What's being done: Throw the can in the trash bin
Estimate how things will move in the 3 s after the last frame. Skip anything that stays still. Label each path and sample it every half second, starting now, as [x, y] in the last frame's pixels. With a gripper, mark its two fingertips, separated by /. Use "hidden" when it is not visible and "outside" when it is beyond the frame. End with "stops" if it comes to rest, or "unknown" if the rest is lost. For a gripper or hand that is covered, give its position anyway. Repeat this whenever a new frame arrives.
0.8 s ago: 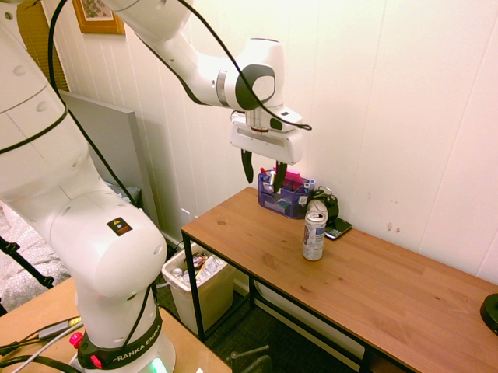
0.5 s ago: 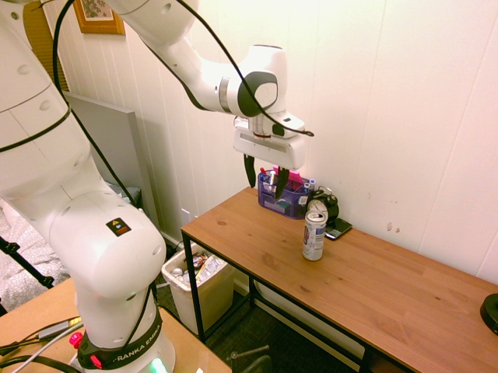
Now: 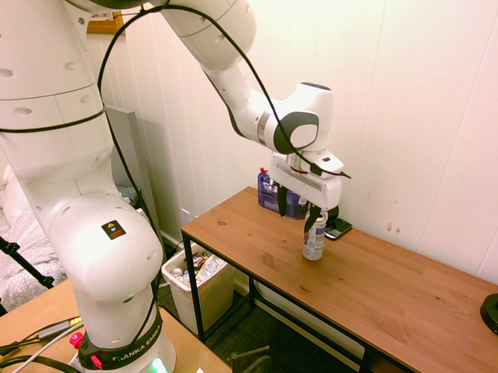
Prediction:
silver drink can: [314, 235] [315, 236] [316, 237] [298, 213] [269, 190] [219, 180] [188, 175]
gripper: [306, 231]/[284, 216] [326, 230]/[304, 216] [331, 234]/[310, 221] [327, 231]/[313, 222] [270, 167]/[255, 163] [211, 151]/[198, 151] [194, 172]/[182, 170]

